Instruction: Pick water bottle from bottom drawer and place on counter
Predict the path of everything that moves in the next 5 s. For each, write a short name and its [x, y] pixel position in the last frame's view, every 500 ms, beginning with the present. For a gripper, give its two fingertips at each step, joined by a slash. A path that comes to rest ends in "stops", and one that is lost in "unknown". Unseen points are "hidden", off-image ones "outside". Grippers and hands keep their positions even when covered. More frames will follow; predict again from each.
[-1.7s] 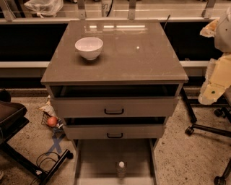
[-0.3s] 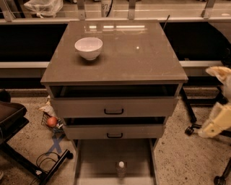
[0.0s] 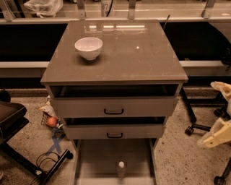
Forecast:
robot gripper: [212, 84]/[199, 144] [207, 92]/[198, 153] [201, 99]/[192, 158] [193, 106]/[184, 161] [182, 117]/[175, 168] [170, 131]/[164, 177] [163, 136]/[157, 180] [157, 139]/[151, 180] [150, 144]/[145, 182] [145, 147]/[139, 184] [141, 148]/[136, 184]

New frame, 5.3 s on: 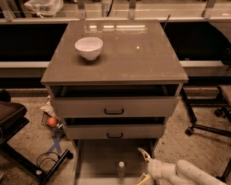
clear plastic water bottle: [121, 169] [121, 169] [121, 169] [121, 170] [121, 170] [120, 171] [121, 171] [123, 166] [127, 158] [126, 155] [128, 144]
robot gripper: [138, 148]/[134, 184] [133, 150]/[130, 184] [127, 151]/[126, 184] [120, 158]/[118, 177] [117, 161]/[116, 173] [117, 161]/[116, 172] [117, 160]/[116, 173] [120, 154]/[119, 166] [124, 143]/[123, 156] [124, 140]/[122, 153] [127, 128]/[124, 141]

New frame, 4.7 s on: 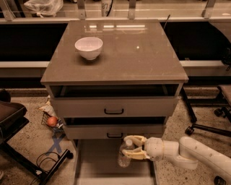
clear plastic water bottle: [126, 154] [129, 139] [132, 124] [134, 103] [136, 88] [141, 62] [147, 35] [149, 17] [149, 22] [150, 30] [149, 37]
robot gripper: [124, 139]/[122, 152] [128, 122]/[125, 135] [131, 106]/[127, 119] [134, 82]/[128, 95] [136, 66]/[128, 79] [140, 41]/[133, 49] [144, 17]/[138, 20] [145, 0]/[141, 0] [146, 4]/[143, 8] [148, 11]/[145, 18] [147, 20]/[144, 26]

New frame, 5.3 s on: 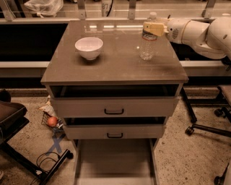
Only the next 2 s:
clear plastic water bottle: [149, 37] [149, 37] [150, 37] [150, 34] [145, 30]
robot gripper: [147, 20]/[144, 26] [147, 20]/[144, 26] [147, 20]/[143, 28] [148, 19]/[142, 31] [151, 17]/[140, 33]

